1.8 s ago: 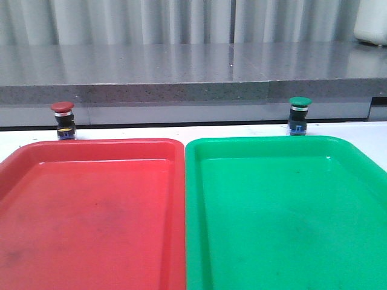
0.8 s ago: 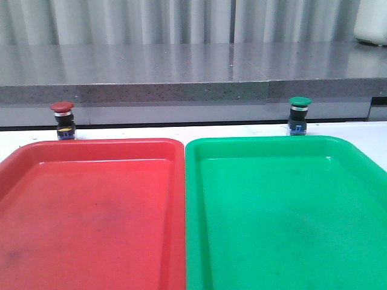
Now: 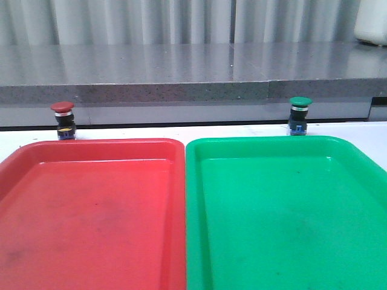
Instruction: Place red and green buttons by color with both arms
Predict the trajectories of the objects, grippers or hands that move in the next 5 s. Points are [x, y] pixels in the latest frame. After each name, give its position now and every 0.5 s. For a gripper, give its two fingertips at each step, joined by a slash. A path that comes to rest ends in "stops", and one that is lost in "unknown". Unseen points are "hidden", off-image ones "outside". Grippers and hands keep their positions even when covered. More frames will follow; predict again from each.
red push button: [64, 121] [64, 121] [64, 121] [64, 121] [64, 121] [59, 102] [51, 71] [46, 57] [53, 100] [60, 143] [60, 170]
robot's left gripper: outside outside outside [14, 100]/[59, 97] [72, 138]/[105, 136] [88, 152]/[115, 150] [90, 140]/[108, 138] [60, 74]/[83, 71] [89, 148]/[114, 148] [98, 177]/[123, 179] [104, 214]/[129, 217]

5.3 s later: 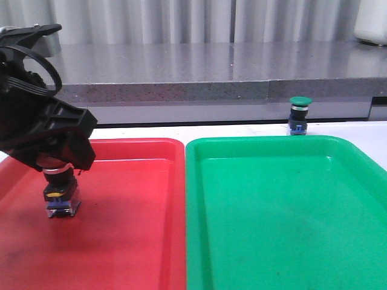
green push button: [299, 116] [299, 116] [299, 116] [299, 116] [299, 116] [299, 116] [299, 116] [300, 115] [310, 86] [331, 57] [326, 121]
robot's left gripper: [100, 214]/[133, 218] [97, 147]/[135, 147] outside/[14, 65] outside stops
robot's right gripper: outside outside outside outside outside [315, 66]/[360, 64] [286, 100]/[320, 96] [285, 113]/[303, 112] [293, 78]/[313, 77] [309, 40]/[332, 39] [290, 127]/[312, 120]

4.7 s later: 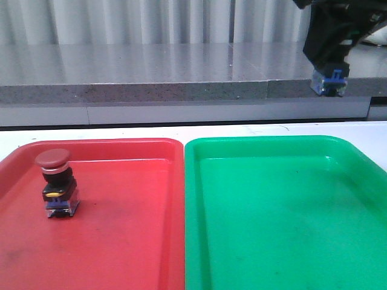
green push button: [335, 62] [320, 157] [314, 177] [312, 185] stops
robot's right gripper: [306, 61]/[329, 58] [290, 148]/[312, 141] [285, 181]/[306, 172] [278, 185]/[313, 170] [309, 90]/[352, 78] outside outside outside outside stops

